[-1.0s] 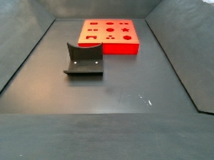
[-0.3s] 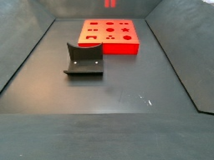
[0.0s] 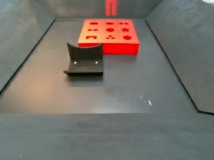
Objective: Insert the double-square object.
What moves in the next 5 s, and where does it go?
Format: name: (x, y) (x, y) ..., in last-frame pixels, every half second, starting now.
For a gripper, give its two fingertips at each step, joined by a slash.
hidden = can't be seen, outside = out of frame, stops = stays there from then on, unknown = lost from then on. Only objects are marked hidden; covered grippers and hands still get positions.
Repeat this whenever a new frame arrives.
red double-square peg: (111, 6) (108, 9) (99, 12) (96, 11) (93, 11) (90, 12) (90, 13) (91, 16) stops
robot gripper: outside (101, 3)/(114, 3) (93, 9)/(105, 9) (89, 7)/(102, 6) (86, 6)/(99, 5) (83, 9)/(96, 8) (83, 10)/(96, 10) (84, 13)/(97, 12) (84, 13)/(97, 13) stops

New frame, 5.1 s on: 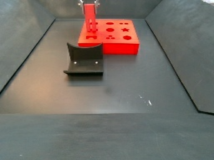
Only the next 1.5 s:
red double-square peg: (90, 17) (92, 17) (92, 19) (93, 28)
robot gripper: (84, 14)/(96, 14) (85, 14)/(97, 14) (86, 17)/(98, 16) (87, 26)/(98, 26)

